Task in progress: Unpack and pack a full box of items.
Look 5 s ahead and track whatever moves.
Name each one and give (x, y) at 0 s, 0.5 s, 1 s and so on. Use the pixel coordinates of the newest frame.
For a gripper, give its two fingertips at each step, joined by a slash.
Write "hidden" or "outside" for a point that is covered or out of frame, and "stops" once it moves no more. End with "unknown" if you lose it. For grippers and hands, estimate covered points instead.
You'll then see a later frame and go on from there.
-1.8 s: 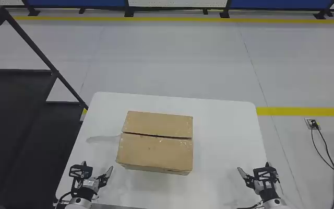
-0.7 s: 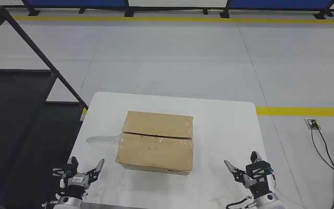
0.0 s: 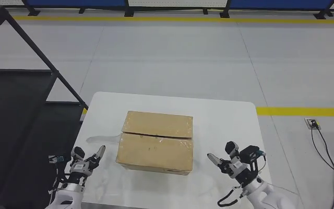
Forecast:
cardboard box: (156, 143) (156, 143) (156, 143) (156, 143) (156, 143) (156, 145) (156, 148) (156, 152) stops
robot's left gripper: (77, 149)/(106, 147) (80, 148)/(105, 144) (89, 144)/(110, 139) (92, 144)/(111, 139) (95, 141)/(113, 137) (100, 140)/(118, 140) (101, 147)/(120, 155) (103, 153)/(122, 169) (102, 156)/(124, 172) stops
robot's right gripper: (207, 156)/(229, 143) (200, 147)/(219, 138) (196, 144)/(203, 136) (193, 146)/(193, 138) (198, 157)/(193, 143) (200, 178)/(192, 155) (199, 189)/(190, 162) (202, 166)/(192, 149) (201, 147)/(194, 140) (195, 140)/(191, 140) (189, 136)/(186, 145)

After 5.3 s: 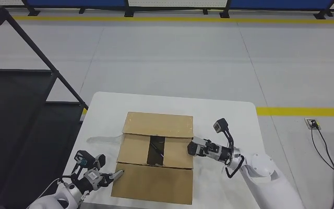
cardboard box: (156, 154) (156, 151) (156, 148) stops
robot's left gripper: (102, 156)/(124, 172) (104, 158)/(125, 174) (105, 160)/(127, 175) (104, 161)/(126, 176) (105, 162)/(127, 177) (106, 163)/(127, 178) (105, 163)/(127, 177) (94, 155)/(113, 162) (83, 151)/(100, 150) (84, 147)/(99, 143) (83, 150)/(98, 145)
robot's right gripper: (193, 138)/(189, 147) (190, 124)/(187, 138) (187, 101)/(189, 114) (183, 90)/(189, 103) (180, 89)/(189, 102) (179, 92)/(189, 105) (182, 89)/(190, 101) (174, 102)/(174, 111) (173, 118)/(173, 124) (162, 119)/(166, 128) (146, 122)/(156, 133)

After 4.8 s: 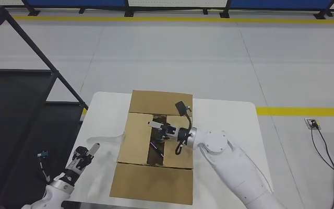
robot's left gripper: (83, 149)/(98, 144) (85, 151)/(100, 148) (90, 154)/(107, 157) (91, 157)/(109, 163) (104, 159)/(123, 169) (113, 155)/(134, 163) (112, 150)/(132, 153) (107, 149)/(125, 150) (89, 148)/(105, 144) (81, 152)/(98, 146) (80, 156)/(101, 149)
robot's right gripper: (149, 122)/(158, 132) (143, 123)/(153, 135) (138, 121)/(149, 133) (135, 115)/(144, 127) (130, 109)/(139, 120) (129, 103)/(134, 117) (126, 104)/(132, 119) (126, 105)/(132, 119) (132, 106)/(137, 119) (138, 111)/(141, 121) (147, 120)/(147, 125)

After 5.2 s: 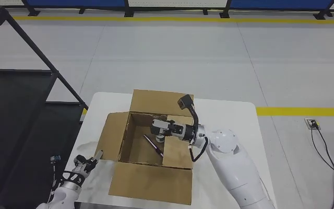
robot's left gripper: (81, 158)/(102, 150) (81, 158)/(103, 151) (72, 152)/(95, 146) (64, 144)/(86, 142) (110, 140)/(133, 148) (143, 142)/(162, 145) (146, 145)/(166, 147) (162, 150)/(178, 150) (166, 147)/(183, 150) (171, 144)/(189, 152) (184, 141)/(203, 150)
robot's right gripper: (154, 122)/(152, 126) (159, 120)/(157, 124) (160, 118)/(159, 123) (165, 125)/(163, 125) (193, 144)/(185, 134) (225, 152)/(211, 143) (226, 150)/(212, 142) (237, 149)/(219, 140) (237, 150)/(219, 141) (240, 151)/(221, 142) (261, 154)/(235, 143)

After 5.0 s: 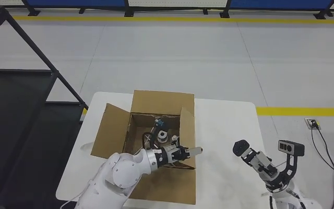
robot's left gripper: (184, 141)/(203, 150) (198, 143)/(219, 155) (201, 146)/(224, 157) (201, 147)/(224, 159) (201, 145)/(222, 156) (164, 126)/(177, 132) (138, 126)/(143, 130) (123, 122)/(118, 117) (101, 128)/(83, 122) stops
robot's right gripper: (261, 154)/(235, 143) (268, 155)/(242, 145) (273, 155)/(246, 145) (268, 152)/(242, 144) (275, 139)/(246, 137) (245, 136)/(226, 128) (221, 137)/(209, 129) (169, 145)/(185, 131) (153, 148)/(178, 132) (159, 148)/(183, 134) (165, 143)/(178, 137)

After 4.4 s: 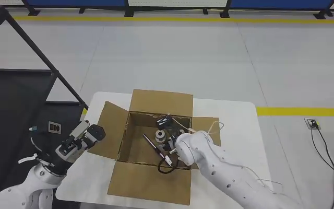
small white bottle: (172, 142) (172, 139) (172, 137) (187, 136) (212, 137) (238, 138) (246, 139) (244, 139) hidden (244, 139) (244, 139)
robot's left gripper: (102, 129)/(85, 122) (102, 129)/(85, 122) (102, 129)/(85, 122) (102, 129)/(85, 122) (102, 129)/(85, 122) (102, 129)/(85, 122) (102, 129)/(85, 122) (102, 129)/(85, 122) (102, 129)/(85, 122) (97, 127)/(78, 120) (85, 126)/(61, 118)
robot's right gripper: (158, 148)/(183, 134) (165, 143)/(178, 137) (168, 138)/(174, 135) (181, 125)/(187, 124) (225, 118)/(231, 119) (249, 129)/(255, 132) (243, 135)/(248, 137) (238, 133)/(252, 139) (238, 119)/(268, 131) (182, 124)/(215, 116) (147, 144)/(173, 130)

